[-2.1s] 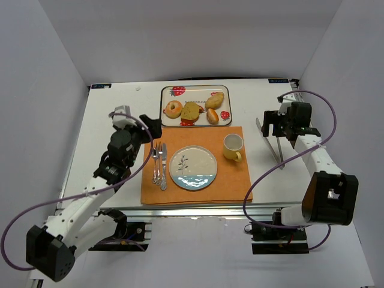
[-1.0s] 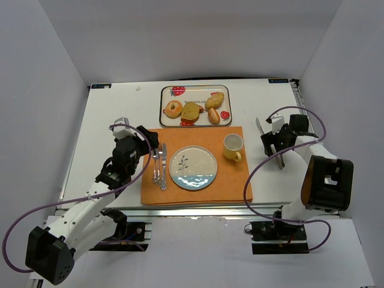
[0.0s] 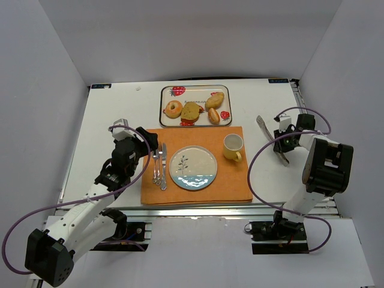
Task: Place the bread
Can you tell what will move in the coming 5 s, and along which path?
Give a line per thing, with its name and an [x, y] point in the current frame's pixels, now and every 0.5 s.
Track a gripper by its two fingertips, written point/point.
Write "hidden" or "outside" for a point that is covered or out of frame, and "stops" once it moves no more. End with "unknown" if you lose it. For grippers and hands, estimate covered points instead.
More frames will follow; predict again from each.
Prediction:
metal tongs: [272, 140] [255, 113] [242, 112] [241, 110] [237, 110] [234, 108] [231, 111] [222, 157] [223, 156] [219, 142] [208, 126]
long golden bread loaf: [215, 101] [215, 101] [215, 101] [215, 101] [213, 101] [211, 98] [203, 102] [187, 160] stops
robot's right gripper: [274, 149]/[276, 148] [256, 116]/[260, 115] [245, 116]/[249, 117] [244, 113]/[247, 117] [239, 113]/[242, 117] [237, 111]/[238, 113] [235, 111]/[236, 112] [230, 160]/[231, 159] [232, 162]/[234, 159] [231, 154]/[233, 151] [206, 129]/[207, 127]

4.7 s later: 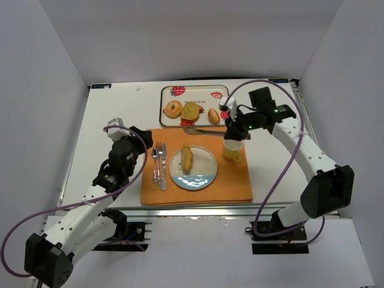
metal tongs: [216, 133] [202, 119] [196, 114] [195, 116] [194, 116] [194, 116] [194, 114] [204, 132] [214, 153] [215, 163] [215, 163]
bagel: [173, 109] [173, 109] [173, 109] [173, 109] [173, 109] [173, 109] [172, 110] [178, 129] [185, 149] [193, 158] [190, 162]
robot's right gripper: [224, 137]/[225, 135] [201, 123]/[201, 119] [200, 117]/[200, 110] [199, 120]/[199, 113] [198, 119]/[198, 111] [198, 118]/[198, 110] [198, 117]/[198, 113] [205, 118]/[206, 113] [230, 156]/[230, 151] [233, 165]/[233, 159] [233, 166]/[233, 156]

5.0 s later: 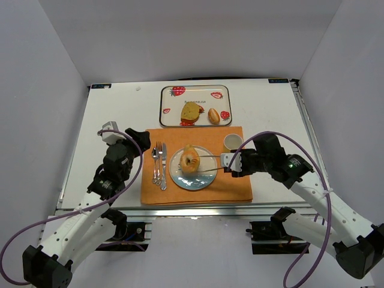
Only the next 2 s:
metal tongs: [215, 163] [216, 164] [217, 158] [256, 127] [268, 131]
robot's left gripper: [135, 137]/[147, 131] [136, 137]/[148, 132] [137, 138]/[148, 132] [145, 137]/[149, 135] [152, 142]/[164, 139]
robot's right gripper: [233, 166]/[233, 156] [233, 166]/[232, 157] [232, 163]/[232, 159] [264, 122]/[266, 121] [267, 142]/[278, 141]

